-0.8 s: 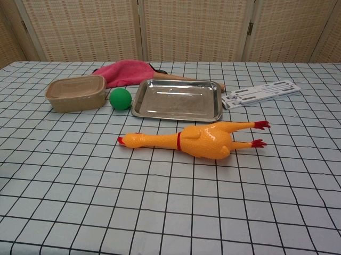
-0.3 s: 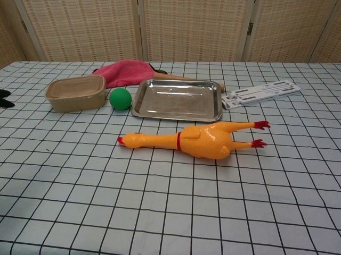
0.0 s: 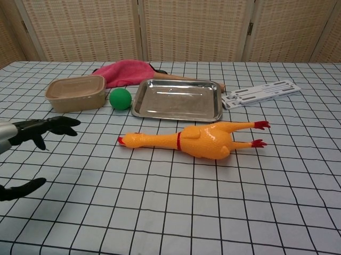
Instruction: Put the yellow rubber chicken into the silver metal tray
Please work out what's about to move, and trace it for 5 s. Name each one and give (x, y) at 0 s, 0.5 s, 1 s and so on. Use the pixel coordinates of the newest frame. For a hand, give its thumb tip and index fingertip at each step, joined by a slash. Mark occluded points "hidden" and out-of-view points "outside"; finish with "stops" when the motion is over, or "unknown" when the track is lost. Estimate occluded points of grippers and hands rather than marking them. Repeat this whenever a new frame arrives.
yellow rubber chicken: (197, 140) (197, 140) (197, 140) (197, 141) (199, 142) (195, 141) (182, 122) (183, 109) (185, 102) (185, 99) (184, 93)
left robot hand: (46, 180)/(80, 123) (99, 166)/(128, 119) (137, 163)/(162, 121) (152, 161)/(169, 133) (156, 150)/(164, 134) (152, 139)/(157, 127) (136, 128)/(140, 116) (132, 118)/(135, 105) (130, 112)/(133, 98) (128, 109)/(132, 94) (128, 108)/(131, 92)
right robot hand: outside outside outside outside outside outside outside (259, 136)/(221, 71) (228, 135)/(195, 74) (199, 128)/(176, 78) (200, 115)/(186, 75)

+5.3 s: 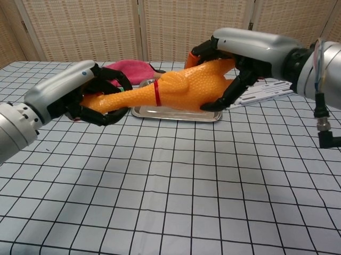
yellow rubber chicken: (183, 88) (183, 96) (182, 94) (182, 92) (180, 85) (175, 92) (170, 96) (165, 92) (164, 89) (169, 94) (170, 102)
green ball: (120, 99) (120, 99) (120, 99) (120, 99) (120, 99) (120, 99) (120, 99) (120, 99) (122, 96) (125, 89) (126, 88)
left robot hand: (128, 108)/(131, 92) (129, 107)/(131, 91) (127, 105)/(129, 90) (127, 103)/(129, 87) (126, 101)/(129, 85) (123, 102)/(126, 88) (123, 105)/(125, 91) (126, 98)/(127, 86) (131, 95)/(131, 84) (138, 97)/(140, 79) (145, 96)/(150, 64)
right robot hand: (200, 107)/(186, 69) (209, 124)/(178, 61) (210, 120)/(180, 57) (202, 119)/(188, 72) (201, 110)/(186, 64) (208, 120)/(177, 57) (249, 95)/(220, 20) (303, 95)/(270, 13) outside outside outside

